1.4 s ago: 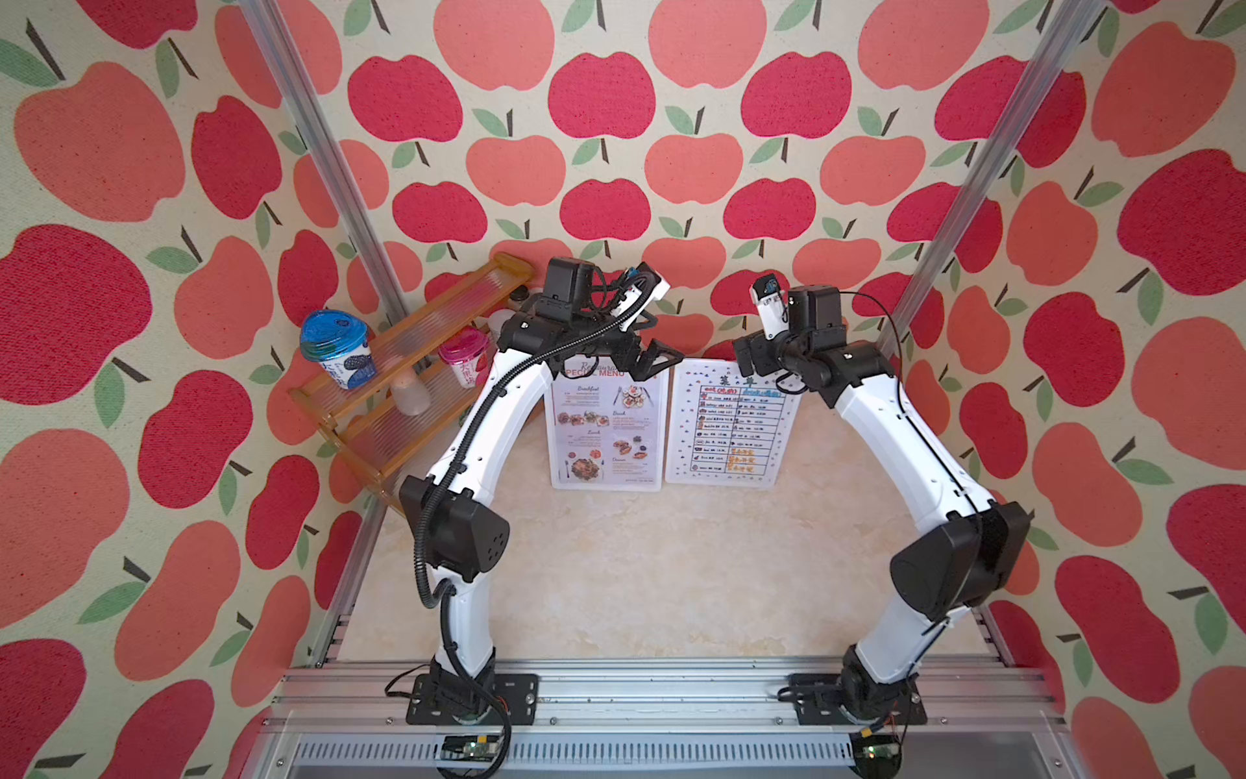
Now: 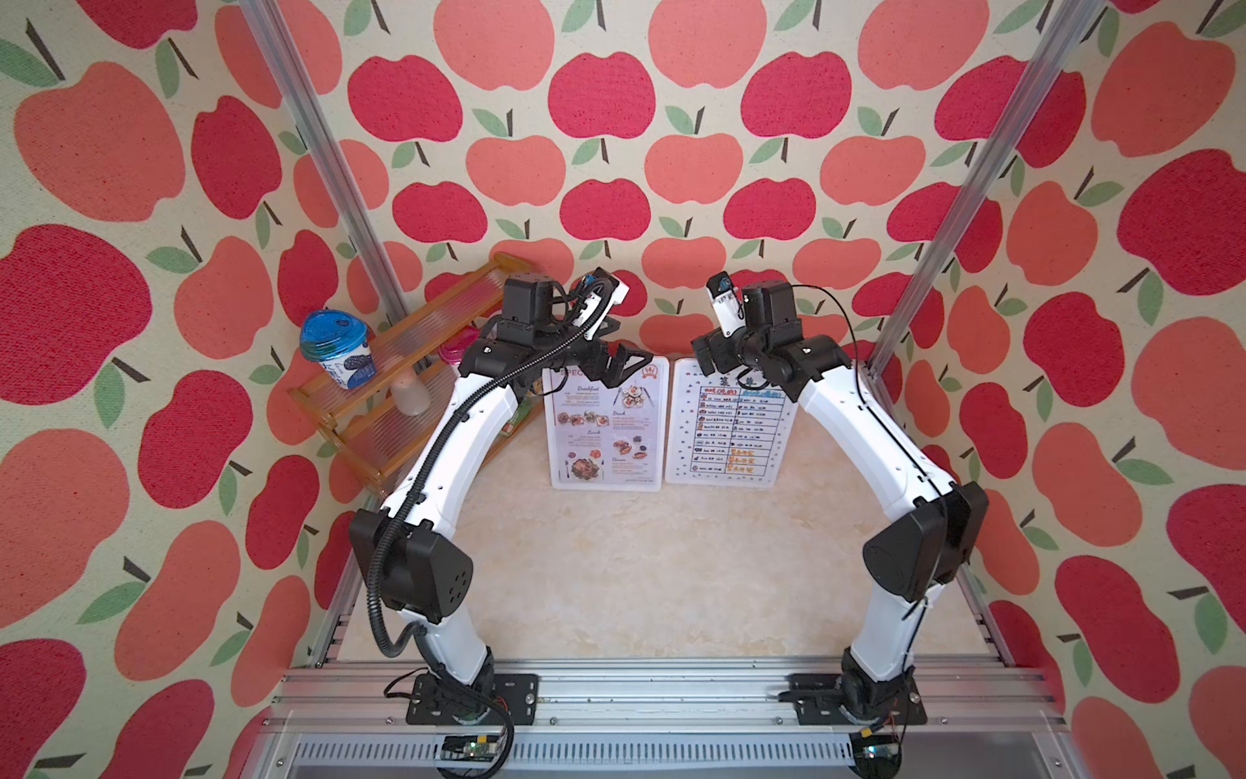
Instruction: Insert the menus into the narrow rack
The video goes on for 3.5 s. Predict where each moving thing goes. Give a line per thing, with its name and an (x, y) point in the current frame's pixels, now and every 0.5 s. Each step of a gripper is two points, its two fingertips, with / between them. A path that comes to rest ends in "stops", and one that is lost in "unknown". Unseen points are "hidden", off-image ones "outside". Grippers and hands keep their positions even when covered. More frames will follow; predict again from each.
left gripper: (652, 356)/(621, 323) (651, 358)/(620, 324) (645, 362)/(611, 330) (621, 363)/(584, 336) (562, 384)/(526, 372) (513, 466)/(479, 458) (504, 476)/(471, 470) (510, 479)/(477, 473)
right gripper: (703, 374)/(695, 349) (703, 375)/(695, 349) (711, 379)/(703, 354) (750, 391)/(743, 365) (775, 423)/(771, 399) (787, 486)/(783, 466) (800, 487)/(800, 465) (798, 495)/(800, 473)

